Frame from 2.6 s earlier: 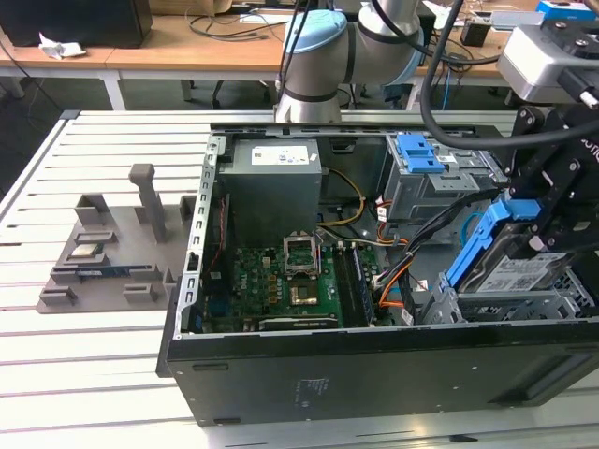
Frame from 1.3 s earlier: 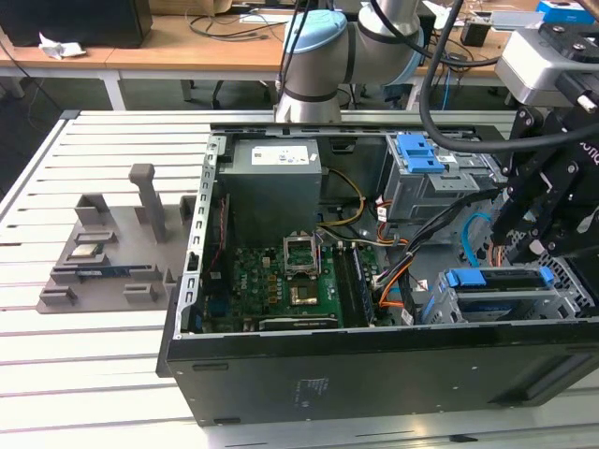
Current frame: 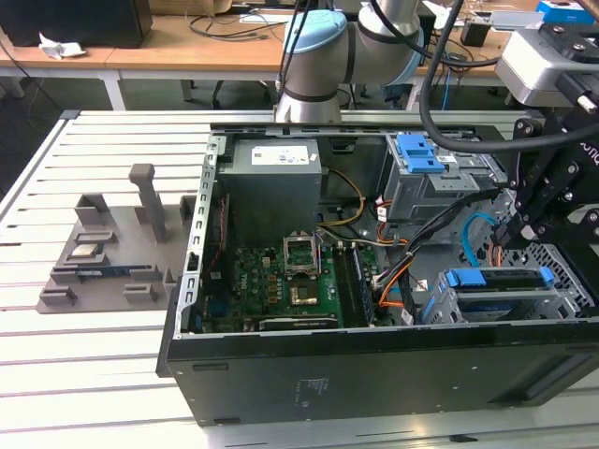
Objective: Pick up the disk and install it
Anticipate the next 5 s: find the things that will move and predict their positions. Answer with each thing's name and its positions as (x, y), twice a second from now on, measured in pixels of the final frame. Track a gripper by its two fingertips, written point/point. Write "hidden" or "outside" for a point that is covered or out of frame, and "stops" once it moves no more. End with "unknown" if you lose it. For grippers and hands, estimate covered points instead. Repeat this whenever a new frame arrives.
gripper: (515, 244)/(515, 244) (516, 244)/(516, 244) (524, 243)/(525, 243) (543, 241)/(543, 242) (559, 239)/(560, 240) (574, 240)/(574, 240) (565, 232)/(565, 233) (553, 228)/(553, 228) (547, 222)/(547, 222) (547, 222)/(547, 222) (542, 215)/(551, 229)

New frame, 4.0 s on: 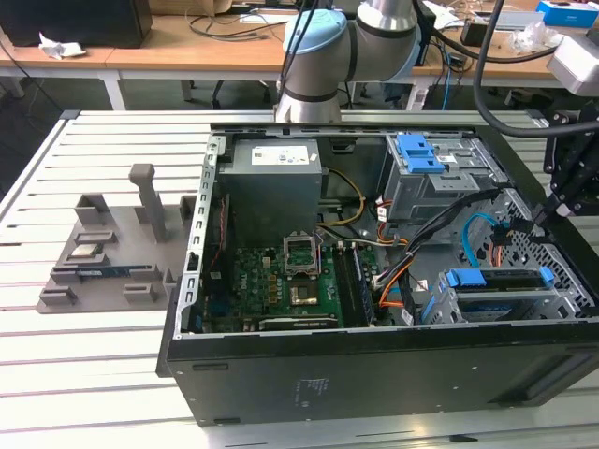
gripper: (547, 222)/(547, 222) (547, 222)/(547, 222) (542, 215)/(551, 229) (534, 206)/(546, 225) (524, 204)/(536, 222) (519, 213)/(530, 231) (519, 215)/(529, 232) (521, 220)/(526, 228) (522, 222)/(525, 226) (520, 223)/(522, 228) (520, 229)/(522, 233)

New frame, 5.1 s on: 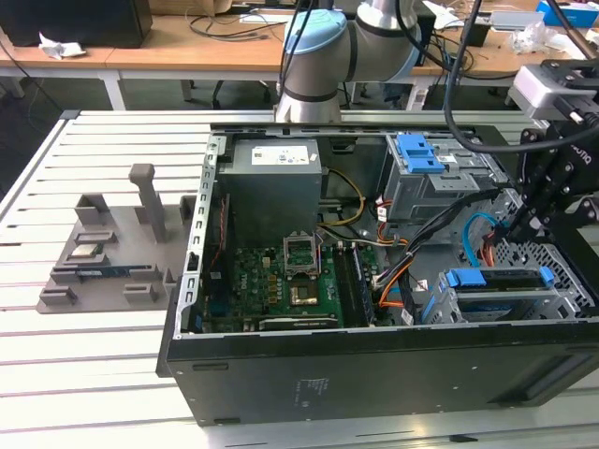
red and orange power cable: (495, 244) (496, 245) (497, 247) (499, 249) (502, 250) (504, 252) stops
gripper: (520, 229)/(523, 234) (523, 234)/(525, 238) (524, 235)/(526, 240) (525, 238)/(528, 242) (529, 244)/(532, 249) (532, 255)/(535, 260) (529, 257)/(532, 262) (528, 259)/(531, 264) (526, 261)/(529, 266) (522, 263)/(525, 268) (521, 264)/(524, 269)

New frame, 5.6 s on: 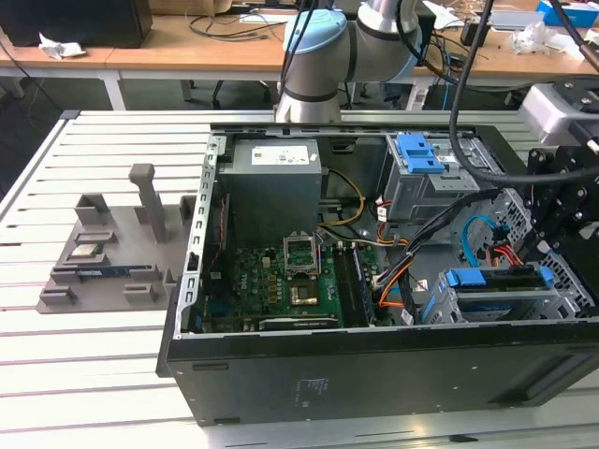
gripper: (526, 252)/(532, 261) (538, 242)/(538, 242) (541, 237)/(542, 237) (542, 236)/(542, 237) (542, 236)/(542, 237) (538, 229)/(547, 243) (524, 221)/(534, 236) (502, 226)/(511, 241) (501, 227)/(510, 242) (504, 232)/(507, 236) (504, 233)/(507, 237)

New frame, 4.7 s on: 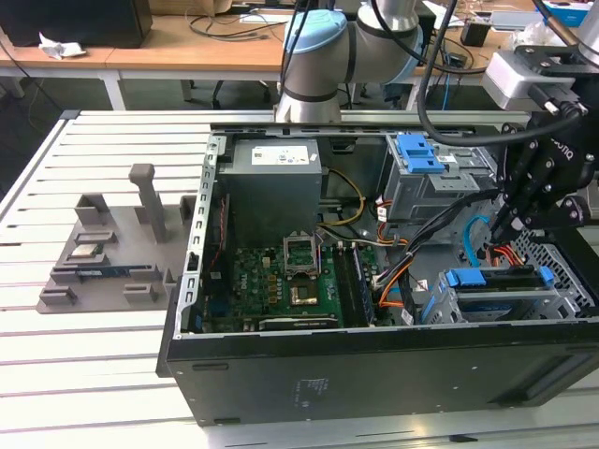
blue SATA cable: (478, 238) (479, 240) (483, 246) stops
gripper: (504, 232)/(507, 236) (507, 236)/(509, 241) (514, 252)/(517, 256) (512, 260)/(515, 264) (509, 262)/(512, 267) (509, 261)/(511, 266) (508, 262)/(511, 267) (507, 264)/(510, 268) (507, 265)/(509, 270) (509, 265)/(512, 270) (508, 262)/(514, 272)

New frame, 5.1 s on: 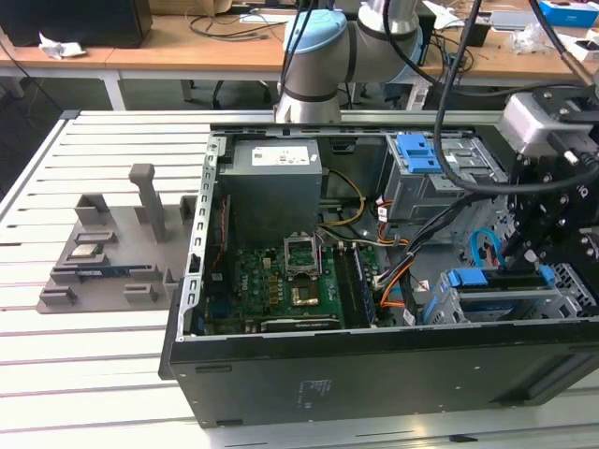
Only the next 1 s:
gripper: (510, 260)/(516, 270) (527, 238)/(530, 243) (533, 234)/(533, 235)

